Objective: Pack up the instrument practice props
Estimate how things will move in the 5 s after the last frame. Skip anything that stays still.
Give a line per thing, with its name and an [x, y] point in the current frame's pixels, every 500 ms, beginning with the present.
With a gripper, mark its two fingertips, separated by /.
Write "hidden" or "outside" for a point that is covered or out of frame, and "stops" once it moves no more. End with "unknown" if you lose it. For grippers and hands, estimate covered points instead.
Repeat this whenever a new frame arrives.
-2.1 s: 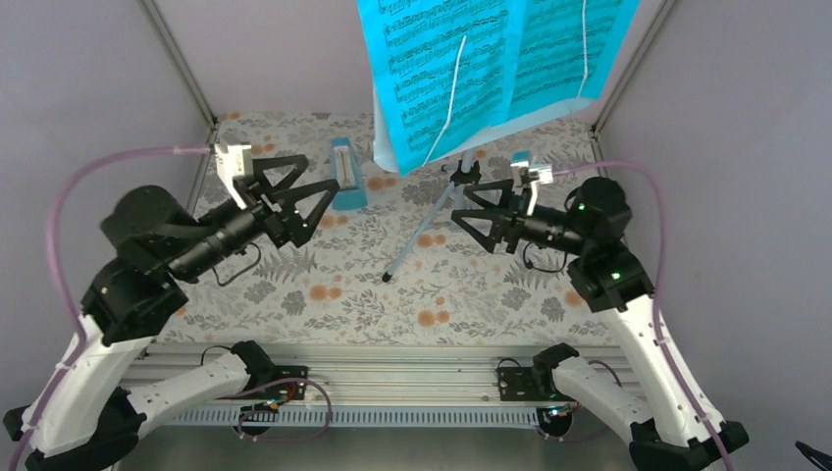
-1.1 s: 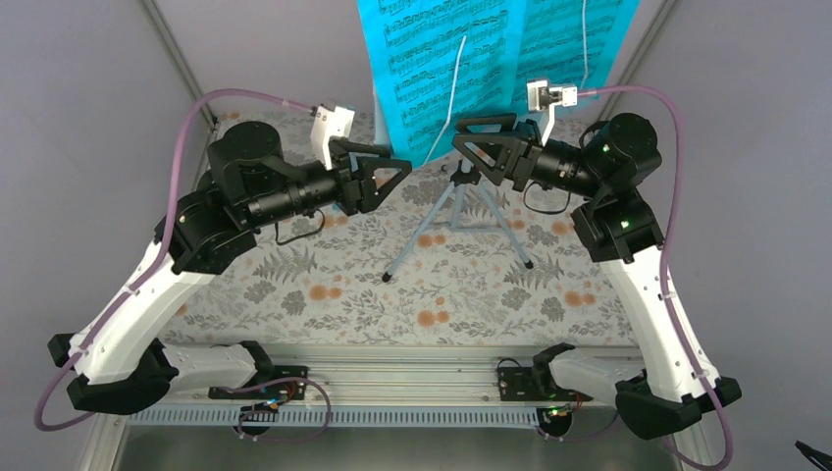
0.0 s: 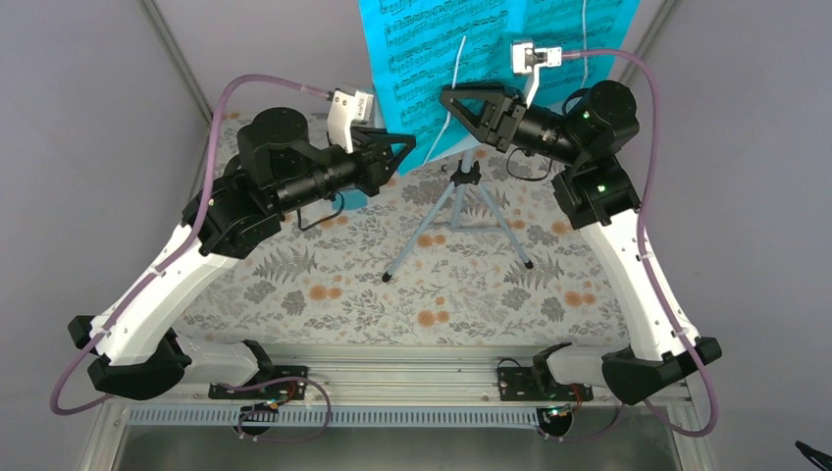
turquoise sheet music page: [439, 73] [424, 77] [366, 102] [344, 163] [370, 245] [363, 245] [351, 238] [337, 235] [329, 239] [323, 241] [317, 243]
robot's left gripper: [409, 139]/[414, 141] [391, 138]/[391, 138] [341, 144]/[341, 144] [323, 198]/[323, 198] [327, 249]/[327, 249] [326, 266]/[326, 266] [325, 272]/[326, 272] [327, 279]/[327, 279] [322, 281]/[322, 281] [314, 286]/[314, 285] [314, 283]/[314, 282]

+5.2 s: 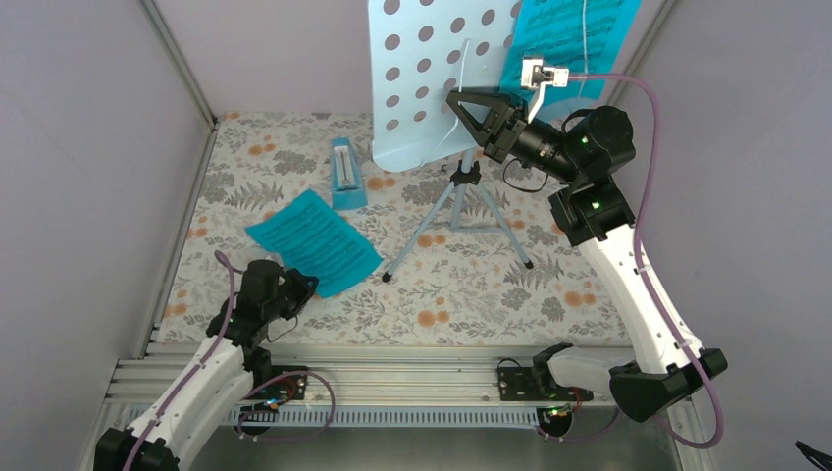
turquoise sheet music page: [563, 53] [563, 53] [563, 53] [563, 53] [563, 53] [563, 53] [576, 58] [593, 63] [587, 69] [578, 71] [577, 72]
light blue tripod music stand: [478, 102] [478, 102] [478, 102] [478, 102] [478, 102] [478, 102] [495, 100] [517, 98] [517, 99] [511, 101] [510, 102]
robot's left gripper: [316, 280]/[316, 280] [303, 280]/[320, 259] [283, 270]/[310, 247] [283, 209]/[322, 201] [260, 190]/[305, 191] [258, 188]/[304, 192] [259, 188]/[305, 192] [264, 189]/[309, 194] [264, 189]/[309, 194] [260, 188]/[306, 192] [312, 160]/[344, 178]
robot's right gripper: [451, 96]/[451, 96] [451, 105]/[457, 99] [479, 124]/[509, 108] [479, 197]/[513, 192] [477, 195]/[508, 193] [474, 197]/[494, 189] [477, 192]/[481, 190] [494, 196]/[498, 195] [479, 198]/[483, 197] [469, 200]/[495, 197] [459, 223]/[488, 215]

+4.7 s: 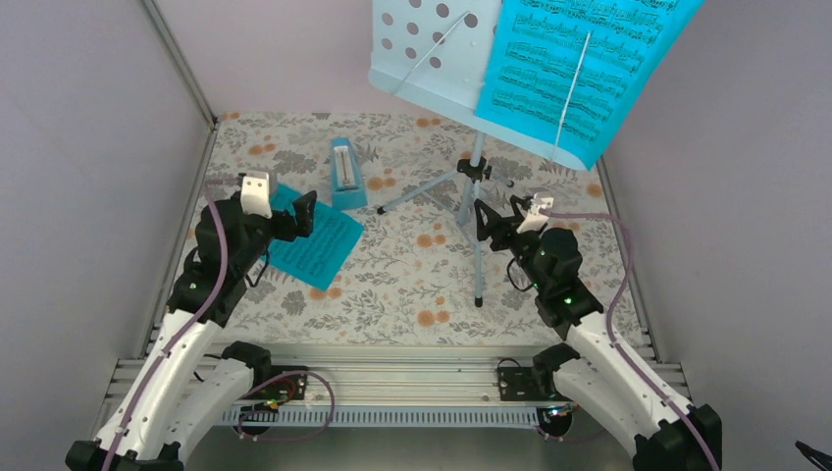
turquoise sheet music page: [577, 72] [577, 72] [577, 72] [577, 72] [577, 72] [577, 71] [578, 69] [578, 68] [578, 67] [571, 65] [550, 63]
robot's left gripper: [272, 186]/[315, 193] [387, 153]/[413, 182] [460, 115]/[486, 138] [468, 93]/[492, 106] [475, 101]/[497, 111] [481, 101]/[501, 112] [496, 101]/[509, 112] [512, 110]/[521, 118] [518, 94]/[521, 97] [511, 89]/[511, 89] [493, 80]/[493, 80]
robot's right gripper: [477, 201]/[510, 198] [447, 228]/[471, 213] [491, 190]/[518, 159] [524, 117]/[563, 104] [525, 101]/[568, 94] [532, 96]/[577, 92] [531, 88]/[578, 86] [545, 82]/[580, 82] [549, 68]/[569, 68] [562, 69]/[564, 69] [567, 68]/[570, 68]

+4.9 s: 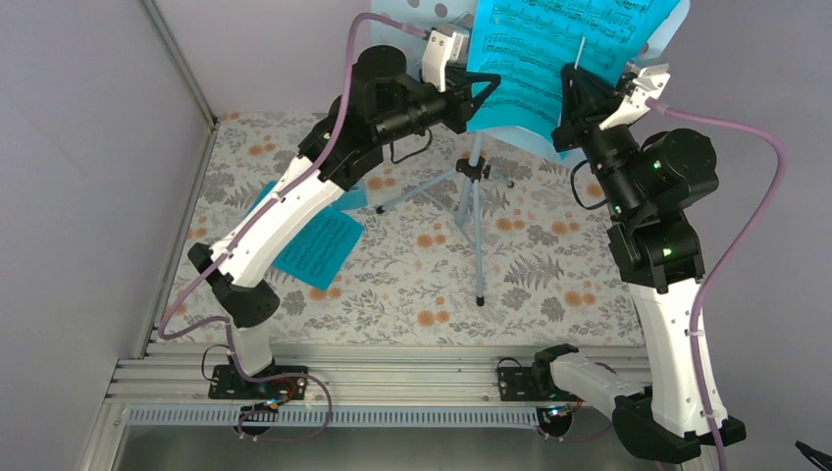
turquoise sheet music page: [559, 62] [493, 67] [432, 83] [413, 138] [376, 190] [330, 209] [309, 228] [307, 244] stops
robot's left gripper: [498, 80]/[498, 80] [435, 81]/[435, 81] [377, 118]/[377, 118] [363, 183]/[363, 183] [349, 234]/[349, 234] [319, 240]/[319, 240] [304, 261]/[304, 261] [284, 268]/[309, 251] [230, 198]/[271, 181] [232, 138]/[278, 139] [239, 154]/[285, 155]
robot's right gripper: [567, 69]/[569, 68] [566, 65]/[568, 65] [558, 69]/[570, 68] [542, 87]/[587, 82] [546, 115]/[601, 107] [544, 131]/[599, 121] [543, 144]/[598, 136] [546, 170]/[598, 147] [518, 201]/[558, 158] [479, 238]/[501, 217] [463, 254]/[488, 258]

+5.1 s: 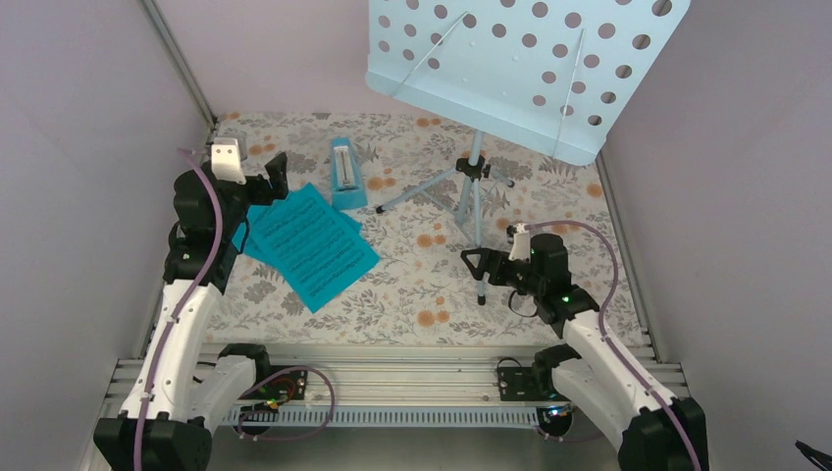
light blue tripod music stand: [510, 102] [506, 104] [495, 110] [487, 115] [484, 117] [480, 118] [480, 118] [480, 118] [478, 118] [482, 117] [485, 116]
robot's right gripper: [462, 254]/[488, 257] [447, 263]/[471, 262] [431, 275]/[454, 272] [404, 293]/[431, 285] [443, 259]/[474, 257] [479, 213]/[496, 215] [468, 199]/[476, 195] [459, 196]/[465, 191] [458, 192]/[460, 190] [461, 191]/[463, 189] [463, 193]/[481, 178]

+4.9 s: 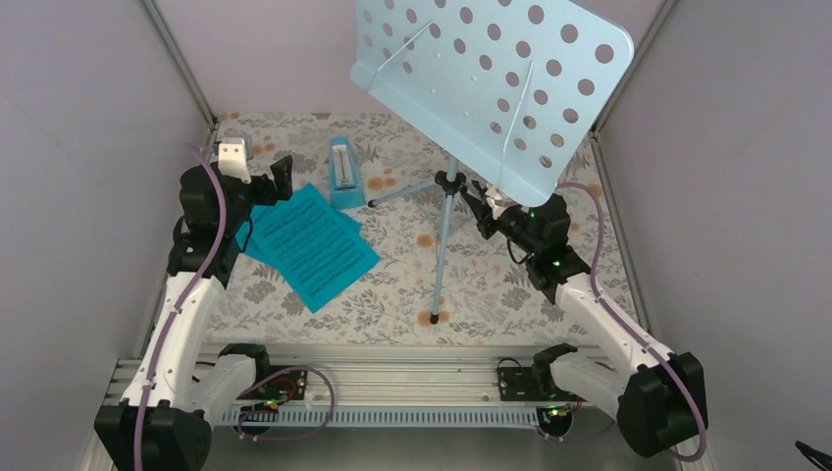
robot's right gripper: [462, 191]/[473, 182] [476, 204]/[506, 196] [474, 175]/[474, 199] [462, 186]/[459, 216] [462, 183]/[458, 204] [464, 186]/[463, 192] [465, 184]/[462, 200] [463, 186]/[462, 193] [463, 188]/[461, 197] [464, 186]/[462, 194] [467, 187]/[467, 190]

